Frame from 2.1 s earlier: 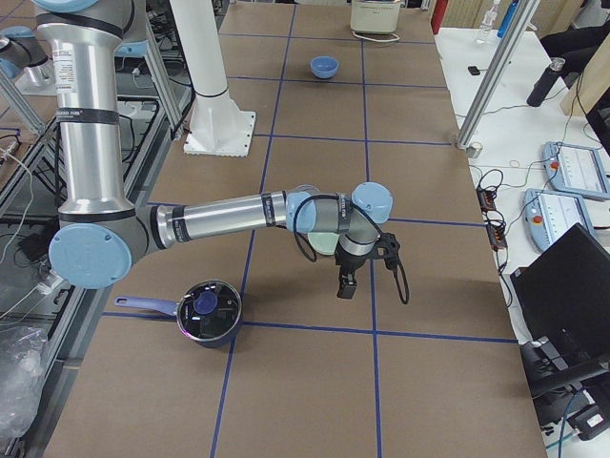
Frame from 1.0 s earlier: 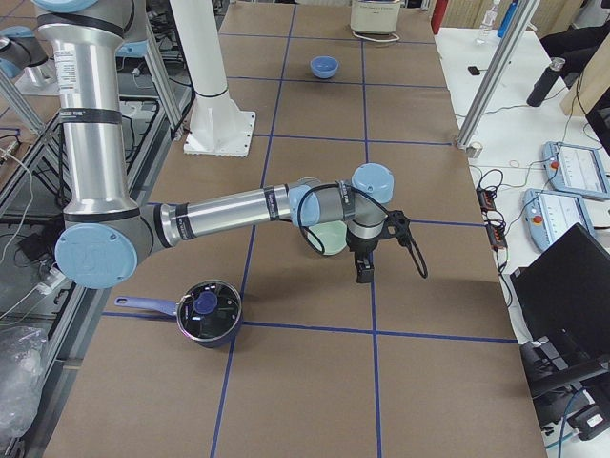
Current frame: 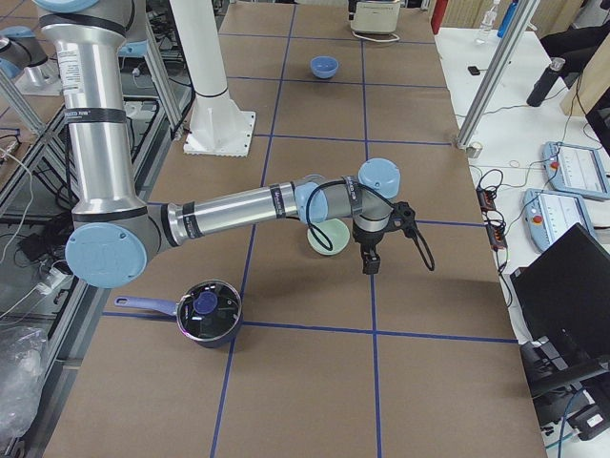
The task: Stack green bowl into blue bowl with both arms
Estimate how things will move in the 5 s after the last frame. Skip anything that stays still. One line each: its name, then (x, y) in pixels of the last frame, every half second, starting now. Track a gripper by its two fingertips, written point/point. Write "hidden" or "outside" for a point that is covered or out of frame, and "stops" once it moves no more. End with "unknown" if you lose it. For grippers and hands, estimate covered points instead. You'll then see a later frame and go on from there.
blue bowl: (324, 67) (324, 67) (324, 67) (324, 67) (324, 67) (324, 67) (324, 67) (325, 67) (331, 69) (338, 73) (346, 86)
robot's left gripper: (354, 11)/(351, 18) (346, 26)/(344, 32) (337, 41)/(335, 47) (332, 48)/(329, 54) (327, 52)/(324, 57) (326, 56)/(325, 59) (326, 58)/(325, 59) (325, 59)/(325, 60) (326, 59)/(326, 59) (336, 64)/(336, 64) (341, 80)/(341, 80)

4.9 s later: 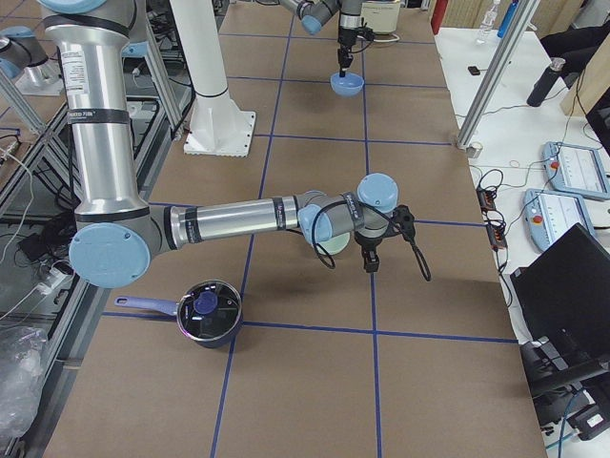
blue bowl: (347, 84) (344, 100) (341, 116) (338, 128) stops
robot's left gripper: (342, 77)/(342, 77) (338, 101)/(338, 101) (336, 114)/(336, 115) (334, 119)/(334, 119) (334, 119)/(334, 120) (333, 116)/(335, 121) (346, 97)/(351, 104) (366, 73)/(371, 80) (371, 67)/(375, 75) stops
robot's right gripper: (360, 237)/(367, 266) (356, 226)/(362, 254) (353, 219)/(359, 247) (353, 218)/(359, 246) (353, 219)/(359, 246) (353, 218)/(359, 246) (350, 219)/(356, 244) (343, 224)/(349, 246) (336, 231)/(344, 253) (333, 239)/(341, 261) (329, 245)/(337, 264)

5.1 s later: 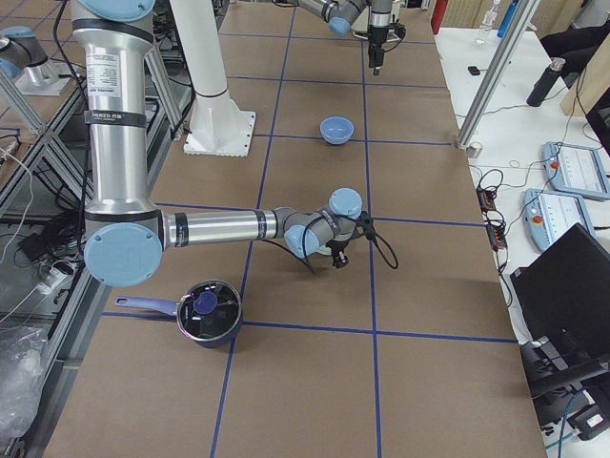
green bowl: (328, 237) (328, 237) (329, 234) (331, 231) (332, 229) (332, 230) (332, 229) (334, 224) (340, 212) (351, 184) (359, 153)
robot's left gripper: (371, 68)/(375, 75) (371, 68)/(376, 75) (371, 68)/(376, 75) (371, 68)/(376, 75) (371, 68)/(375, 76) (371, 68)/(375, 76) (371, 68)/(375, 76) (371, 68)/(375, 76) (371, 68)/(375, 76) (373, 63)/(376, 70) (375, 55)/(376, 63)
robot's right gripper: (328, 245)/(336, 264) (328, 250)/(333, 262) (331, 252)/(333, 255) (338, 241)/(338, 243) (338, 242)/(339, 244) (337, 243)/(338, 245) (337, 244)/(338, 245) (339, 238)/(339, 240) (346, 226)/(346, 227) (358, 197)/(358, 198) (363, 163)/(364, 164)

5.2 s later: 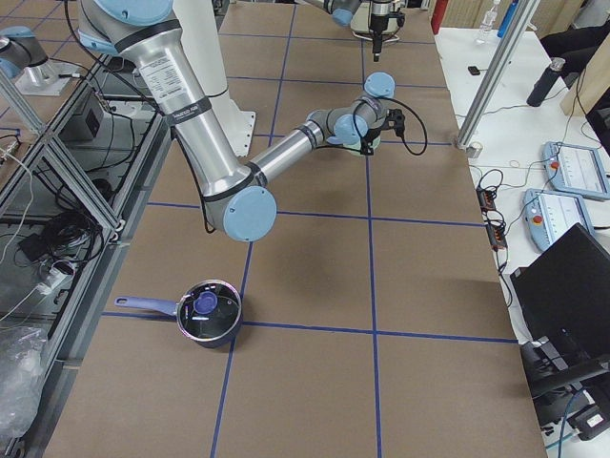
green bowl: (362, 140) (354, 122) (347, 120) (340, 120) (339, 121) (338, 122) stops
robot's right gripper: (362, 152)/(363, 153) (353, 132)/(353, 133) (347, 127)/(347, 128) (341, 129)/(341, 130) (338, 130)/(338, 131) (338, 131)/(339, 132) (338, 132)/(338, 133) (340, 133)/(340, 134) (339, 131)/(339, 135) (338, 123)/(339, 139) (344, 113)/(345, 132)

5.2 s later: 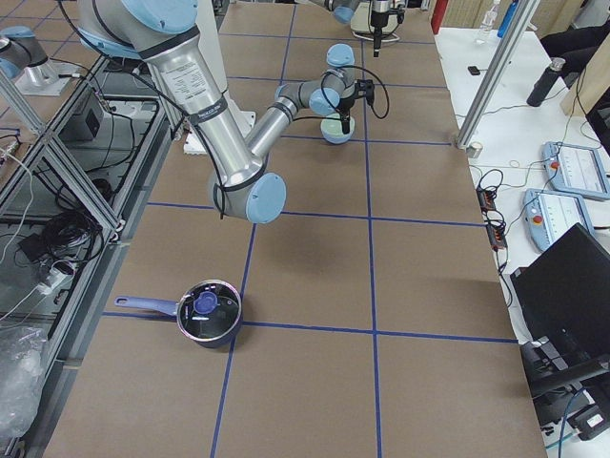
robot's left gripper: (376, 48)/(376, 56) (379, 28)/(377, 36) (373, 13)/(371, 21) (368, 8)/(366, 16) (367, 6)/(364, 13) (361, 6)/(358, 14) (354, 6)/(352, 14) (353, 7)/(351, 15) (351, 6)/(349, 14) (347, 6)/(345, 14) (346, 6)/(344, 14)
robot's right gripper: (345, 113)/(346, 133) (350, 121)/(351, 141) (364, 142)/(366, 163) (381, 175)/(385, 197) (380, 210)/(382, 235) (347, 250)/(350, 277) (326, 266)/(326, 295) (322, 268)/(320, 298) (321, 274)/(318, 304) stops

